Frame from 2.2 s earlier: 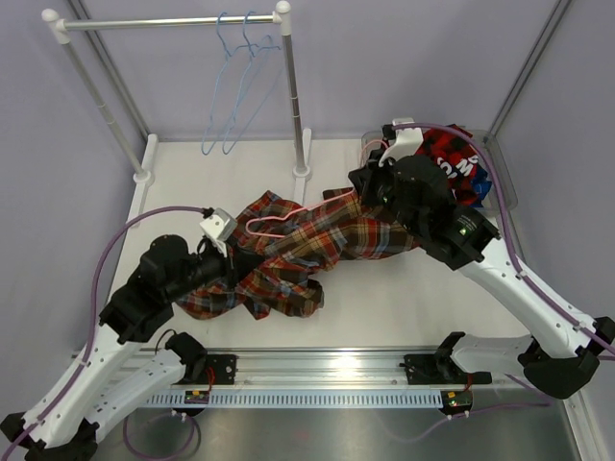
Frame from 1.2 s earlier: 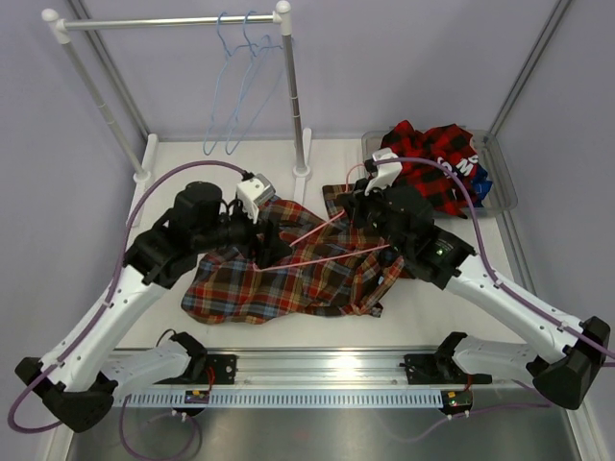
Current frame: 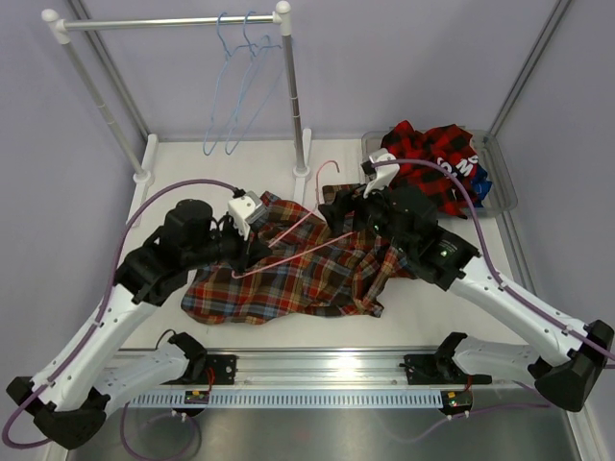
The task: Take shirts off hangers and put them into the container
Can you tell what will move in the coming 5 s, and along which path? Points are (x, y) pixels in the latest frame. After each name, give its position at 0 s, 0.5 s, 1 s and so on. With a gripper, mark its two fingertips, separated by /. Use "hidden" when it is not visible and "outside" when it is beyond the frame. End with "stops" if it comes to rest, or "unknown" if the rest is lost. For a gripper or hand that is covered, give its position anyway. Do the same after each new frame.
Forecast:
brown multicolour plaid shirt: (296, 262) (295, 262) (295, 262) (294, 262) (294, 262) (294, 262) (294, 262) (294, 262) (295, 261) (295, 260) (329, 204)
pink wire hanger: (302, 233) (254, 217) (206, 201) (163, 171) (155, 106) (178, 90) (200, 90) stops
robot's left gripper: (272, 250)/(272, 250) (227, 259)/(227, 259) (185, 254)/(185, 254) (160, 211)/(160, 211) (155, 131)/(155, 131) (174, 117)/(174, 117) (180, 124)/(190, 124) (146, 145)/(182, 143) (141, 205)/(178, 199) (146, 213)/(183, 207) (147, 213)/(184, 208)
robot's right gripper: (321, 205)/(350, 191) (342, 210)/(375, 198) (346, 219)/(379, 206) (345, 231)/(375, 218) (346, 236)/(375, 222) (344, 238)/(373, 223) (340, 240)/(369, 226) (323, 253)/(351, 240) (300, 259)/(329, 251) (312, 259)/(320, 258) (336, 196)/(336, 196)

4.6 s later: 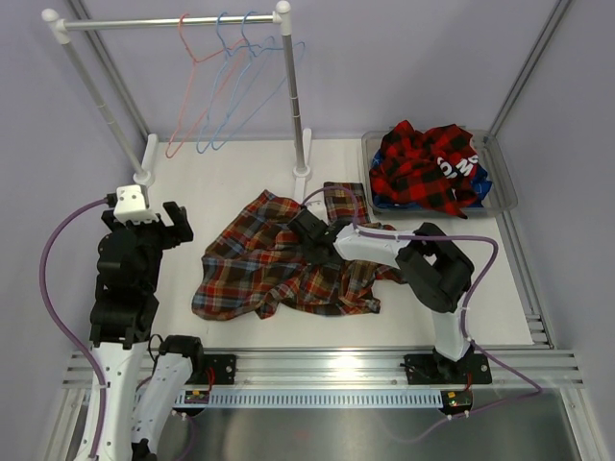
brown multicolour plaid shirt: (294, 259) (342, 183) (443, 126) (469, 103) (465, 92) (465, 92) (466, 114) (453, 136) (451, 149) (449, 162) (450, 165)
robot's right gripper: (317, 258)/(317, 258) (365, 120)/(365, 120) (526, 9)/(526, 9) (502, 84)/(502, 84) (488, 46)/(488, 46) outside (517, 22)/(517, 22) (518, 62)/(518, 62) (476, 129)/(476, 129) (452, 168)/(452, 168) (450, 157)/(467, 171)

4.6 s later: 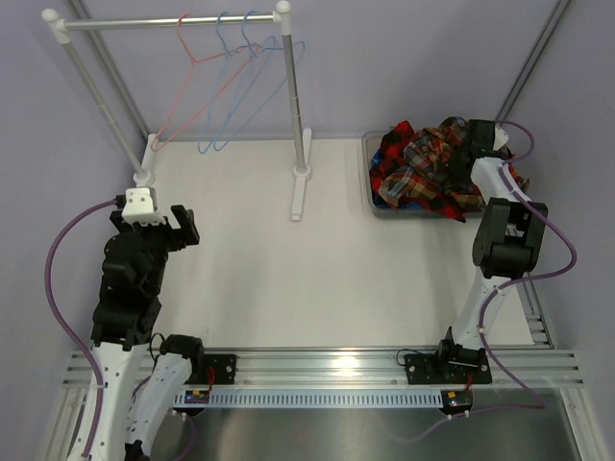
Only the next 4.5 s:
robot's left gripper: (154, 214)/(190, 210) (154, 214)/(191, 210) (159, 213)/(196, 211) (160, 213)/(196, 211) (161, 213)/(197, 211) (161, 213)/(197, 211) (160, 213)/(197, 211) (130, 209)/(175, 205) (108, 234)/(156, 229) (110, 241)/(157, 236)
robot's right gripper: (452, 171)/(452, 171) (464, 140)/(484, 156) (513, 197)/(525, 218) (518, 208)/(524, 221) (517, 193)/(517, 193) (478, 188)/(478, 188) (487, 163)/(505, 181) (541, 135)/(581, 160) (493, 214)/(537, 223) (483, 224)/(526, 229)

